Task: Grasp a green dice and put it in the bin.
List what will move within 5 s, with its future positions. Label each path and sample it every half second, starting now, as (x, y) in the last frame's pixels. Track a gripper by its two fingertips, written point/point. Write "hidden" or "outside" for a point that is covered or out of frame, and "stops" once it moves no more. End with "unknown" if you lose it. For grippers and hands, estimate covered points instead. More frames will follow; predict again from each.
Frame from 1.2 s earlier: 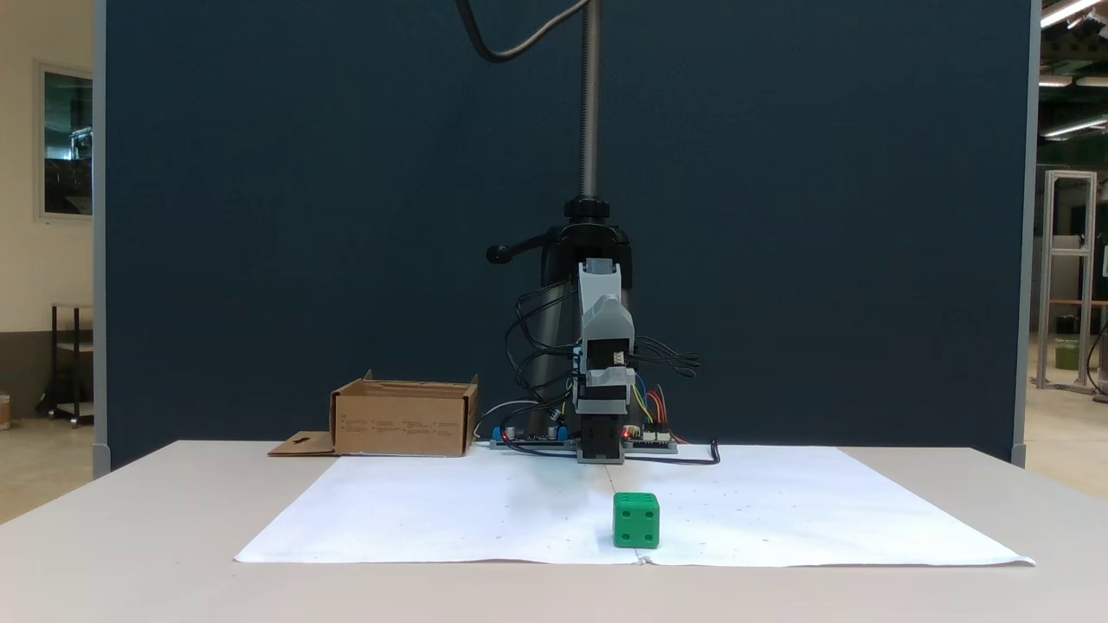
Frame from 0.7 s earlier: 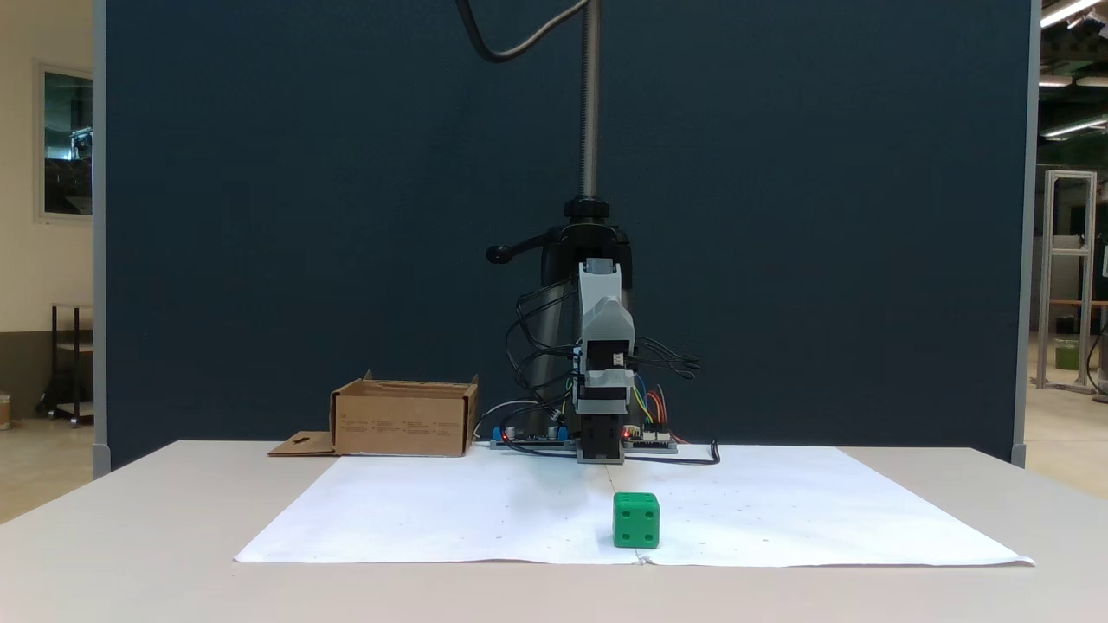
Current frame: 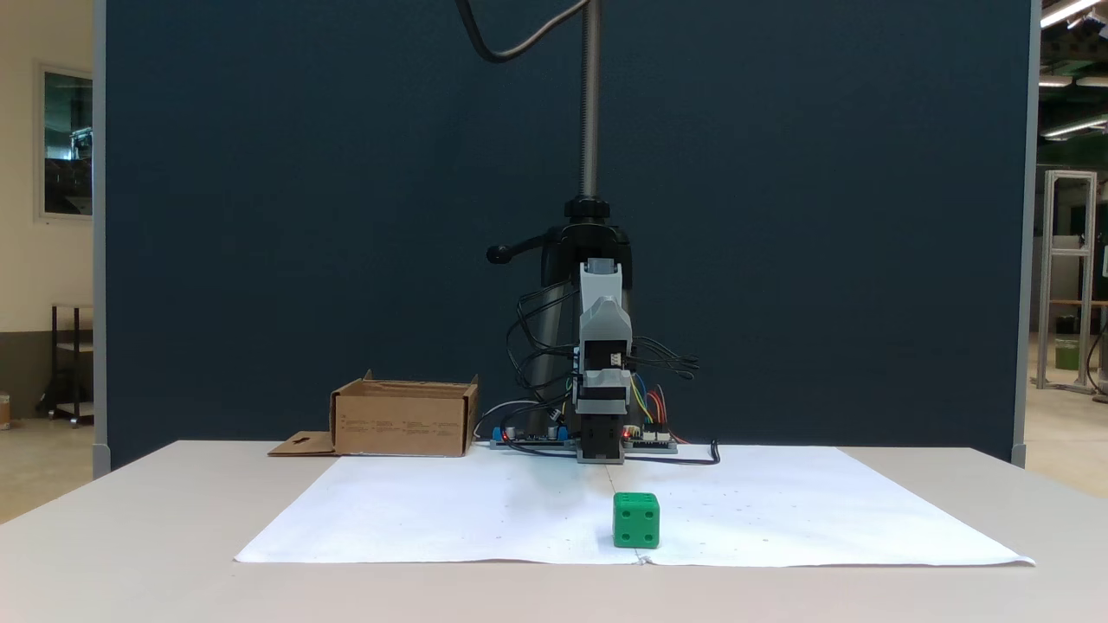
green dice: (635, 521) (635, 521) (635, 521) (635, 521) (635, 521) (635, 521) (635, 521) (635, 521) (635, 521) (635, 519) (617, 504)
gripper: (609, 308)/(611, 363) (611, 318)/(612, 373) (608, 318)/(608, 372) (610, 344)/(610, 378) (608, 401)/(612, 408) (628, 453)/(630, 450) (627, 501)/(630, 488) (626, 537)/(629, 515) (630, 542)/(632, 521) (635, 550)/(636, 530) (626, 546)/(628, 535)

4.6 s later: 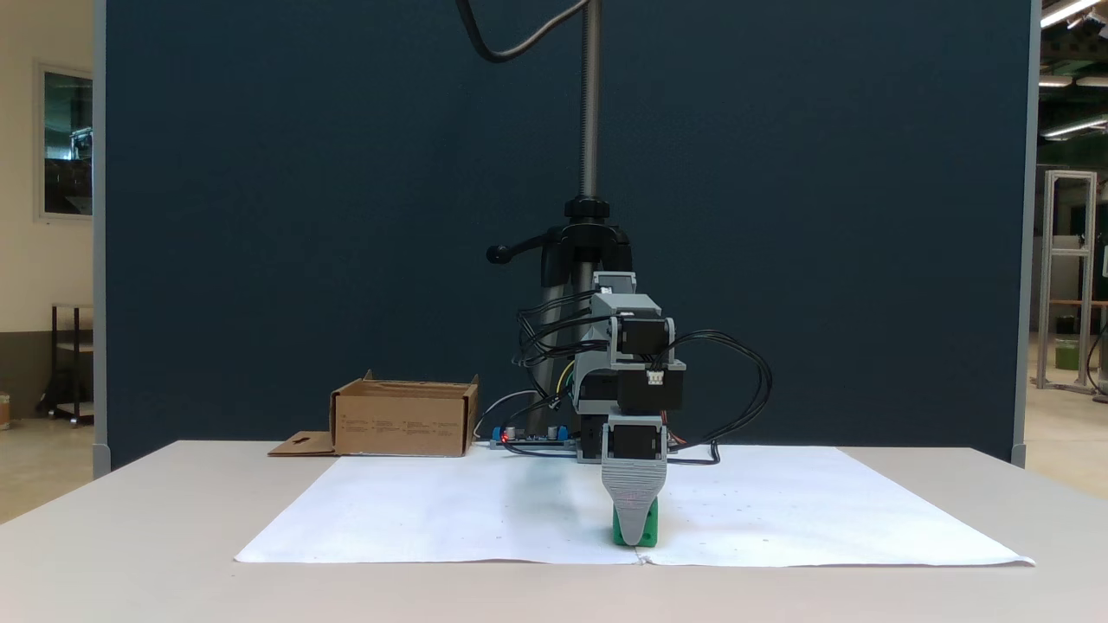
green dice: (635, 519) (613, 500) (541, 439) (470, 378) (398, 317) (413, 357) hidden hidden hidden hidden hidden
gripper: (635, 549)/(635, 532) (613, 536)/(617, 526) (432, 363)/(455, 374) (349, 295)/(371, 310) (377, 325)/(397, 335) (406, 396)/(428, 400) (391, 396)/(426, 404) (345, 305)/(378, 331) (435, 281)/(473, 323) (590, 394)/(601, 426) (595, 422)/(600, 460)

